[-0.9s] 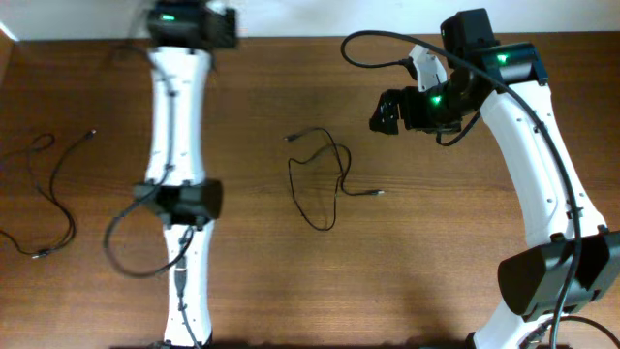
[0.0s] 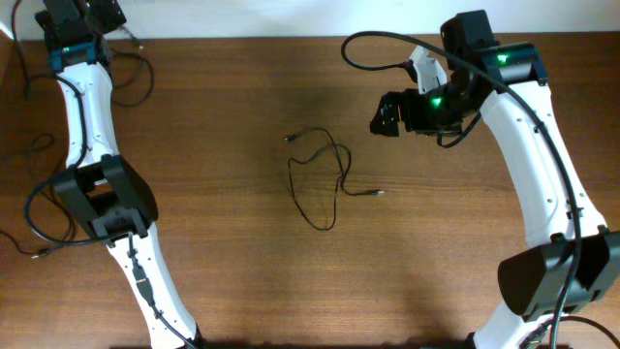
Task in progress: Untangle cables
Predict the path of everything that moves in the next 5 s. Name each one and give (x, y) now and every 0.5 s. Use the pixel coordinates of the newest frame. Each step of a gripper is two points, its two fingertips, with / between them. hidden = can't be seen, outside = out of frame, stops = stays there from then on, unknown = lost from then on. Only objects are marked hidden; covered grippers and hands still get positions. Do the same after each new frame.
thin black cable: (328, 176) (328, 176) (328, 176) (328, 176) (328, 176) (320, 172) (267, 129) (123, 108) (117, 136) (111, 164) (108, 180)
robot's left gripper: (59, 16)/outside (79, 12)/outside (247, 73)/(295, 89) (316, 119)/(351, 140) (324, 144)/(355, 163) (335, 160)/(340, 165) (278, 78)/(278, 78) (99, 81)/(99, 81) (77, 154)/(125, 147) (23, 45)/(96, 41) (28, 44)/(100, 42)
robot's right gripper: (372, 128)/(413, 129) (371, 132)/(411, 134) (477, 138)/(530, 147) (473, 138)/(524, 149) (473, 138)/(523, 149) (473, 137)/(523, 149) (472, 137)/(523, 149) (472, 138)/(523, 149) (472, 137)/(523, 148) (484, 142)/(540, 145) (492, 192)/(556, 192)

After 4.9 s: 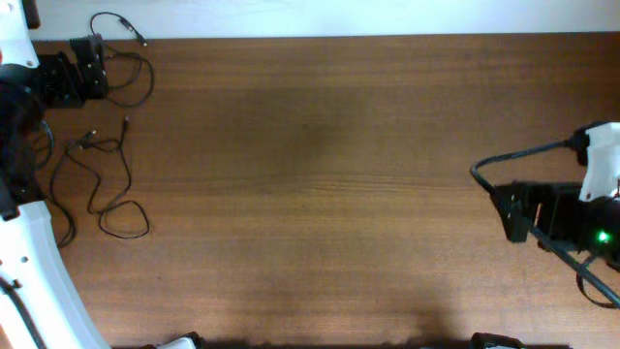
robot's left gripper: (28, 44)/(100, 41) (29, 45)/(100, 42) (29, 45)/(100, 42) (29, 45)/(100, 42) (29, 45)/(101, 42) (94, 101)/(157, 100) (155, 208)/(208, 206) (153, 216)/(206, 213) (159, 219)/(211, 217) (155, 215)/(209, 213) (155, 215)/(209, 213)
robot's right gripper: (493, 189)/(556, 189) (478, 170)/(543, 155) (438, 211)/(492, 196) (436, 216)/(487, 205) stops

